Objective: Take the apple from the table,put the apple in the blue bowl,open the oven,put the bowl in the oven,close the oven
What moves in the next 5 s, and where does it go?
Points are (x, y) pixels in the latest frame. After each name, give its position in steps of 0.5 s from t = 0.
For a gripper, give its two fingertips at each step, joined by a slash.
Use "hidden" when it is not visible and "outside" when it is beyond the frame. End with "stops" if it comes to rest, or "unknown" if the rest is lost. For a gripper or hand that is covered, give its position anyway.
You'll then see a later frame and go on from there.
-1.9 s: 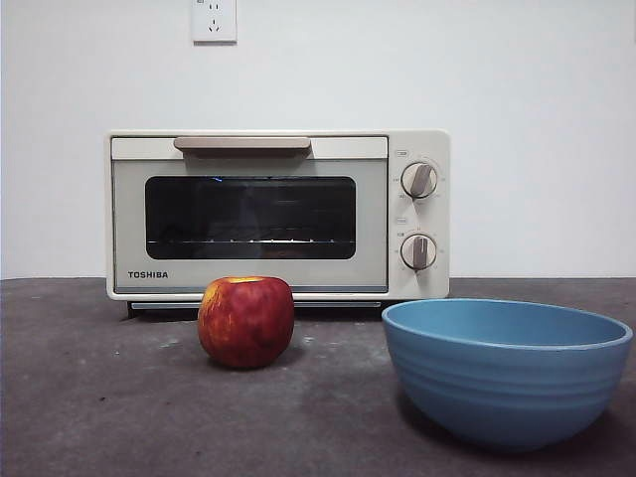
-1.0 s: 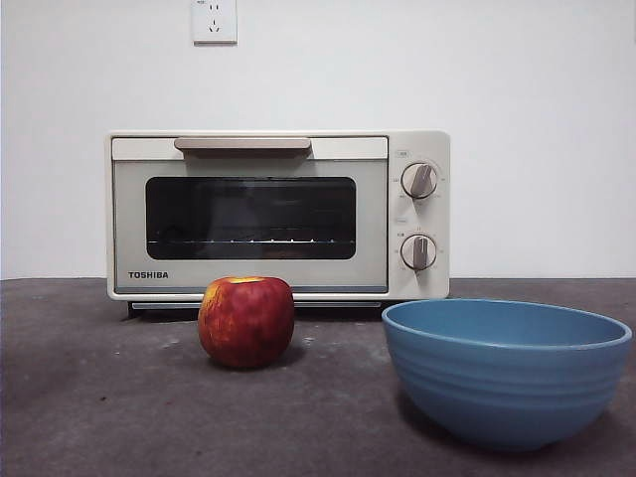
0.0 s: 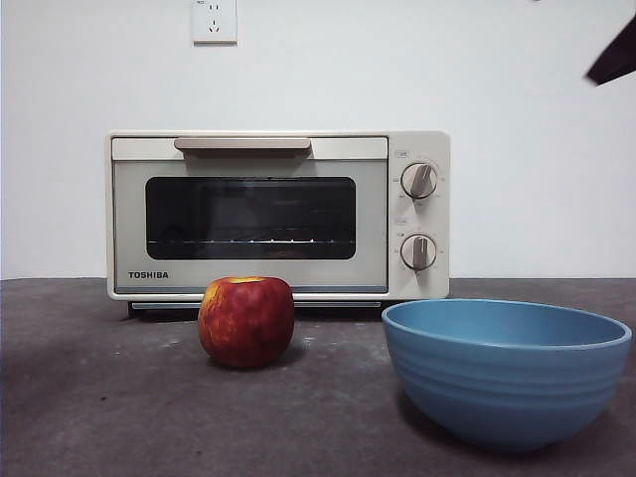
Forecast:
red apple: (246, 322) (246, 322) (246, 322) (246, 322) (261, 317) (342, 102) (474, 232) (503, 324) (498, 348) (491, 349) (491, 349)
left gripper: outside outside outside outside outside outside outside outside (1, 17)/(4, 11) (77, 45)/(83, 36) (181, 97)/(186, 91)
right gripper: (535, 0)/(589, 81) (341, 86)/(421, 145) (215, 228)/(307, 244) (192, 319)/(283, 310) (213, 343)/(296, 320) (291, 121)/(378, 129) (410, 263)/(521, 248) (432, 345)/(544, 333) (429, 260)/(528, 256) (538, 182)/(601, 181) (634, 205)/(634, 207)

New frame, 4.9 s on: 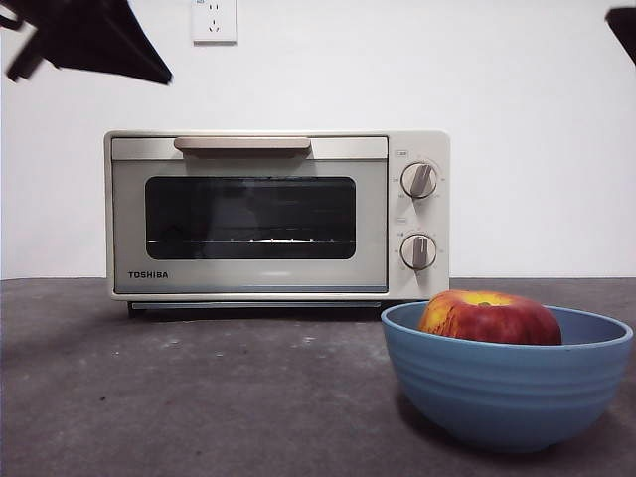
red apple: (491, 349) (491, 349) (491, 349) (491, 349) (491, 349) (491, 349) (481, 336) (391, 239) (304, 182) (300, 185) (305, 202)
blue bowl: (508, 372) (508, 372) (508, 372) (508, 372) (508, 372) (508, 372) (497, 360) (398, 260) (302, 197) (296, 195) (300, 212)
oven door with glass window: (250, 214) (250, 214) (247, 215) (234, 282) (231, 308) stops
left gripper: (166, 82)/(171, 76) (218, 134)/(223, 128) (242, 144)/(247, 138) (219, 219)/(229, 213) (193, 98)/(203, 91) (86, 80)/(98, 72) (20, 99)/(35, 90) stops
right gripper: (634, 204)/(634, 204) (634, 207)/(634, 214) (634, 207)/(634, 214) (634, 216)/(634, 221) (588, 248)/(634, 253) (574, 322)/(633, 327) (566, 349)/(611, 352) (464, 254)/(488, 258) (361, 198)/(369, 205) (344, 199)/(349, 208) (345, 215)/(351, 223)

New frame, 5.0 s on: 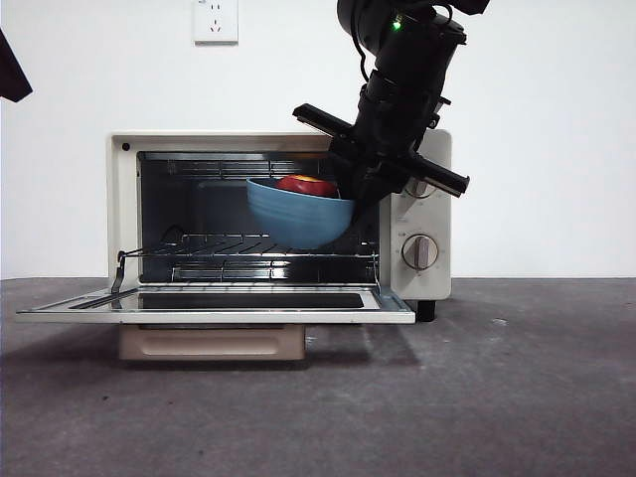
red apple: (305, 203) (297, 207) (291, 210) (291, 210) (291, 210) (291, 210) (291, 210) (293, 206) (296, 200) hidden hidden
oven door with glass window: (231, 310) (231, 310) (231, 310) (231, 310) (231, 310) (231, 310) (231, 310) (232, 297) (239, 251) (248, 215) (251, 214)
left gripper: (17, 100)/(32, 90) (17, 100)/(32, 90) (20, 98)/(35, 88) (34, 94)/(46, 84) (35, 129)/(44, 121) (31, 207)/(38, 199) (48, 298)/(55, 290) (73, 332)/(80, 325) (103, 278)/(108, 271) (123, 211)/(127, 204) (104, 96)/(109, 87)
right gripper: (345, 216)/(351, 224) (335, 201)/(349, 210) (333, 176)/(353, 186) (361, 100)/(385, 108) (397, 0)/(422, 6) outside (508, 5)/(530, 20) outside outside outside outside

